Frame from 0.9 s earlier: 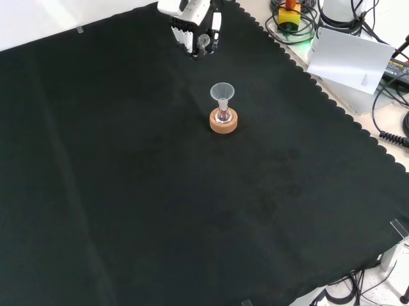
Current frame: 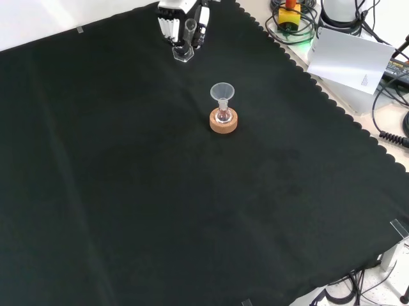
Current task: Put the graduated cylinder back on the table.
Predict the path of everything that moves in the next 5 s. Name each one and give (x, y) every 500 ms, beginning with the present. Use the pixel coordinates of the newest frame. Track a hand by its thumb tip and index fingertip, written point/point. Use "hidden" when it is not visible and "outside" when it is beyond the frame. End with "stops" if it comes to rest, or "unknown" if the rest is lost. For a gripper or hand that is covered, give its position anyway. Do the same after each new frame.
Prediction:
clear glass graduated cylinder: (187, 40) (182, 51) (171, 64) (164, 79) (159, 89) (156, 96) (153, 101) (152, 106) stops
white five-fingered robot hand: (197, 47)/(182, 51) (193, 57)/(178, 62) (180, 71)/(166, 75) (174, 85)/(159, 89) (169, 94)/(153, 99) (165, 101)/(150, 106) (163, 106)/(148, 112) (162, 111)/(147, 116) (163, 113)/(148, 118) (163, 112)/(146, 119) (163, 108)/(137, 114)

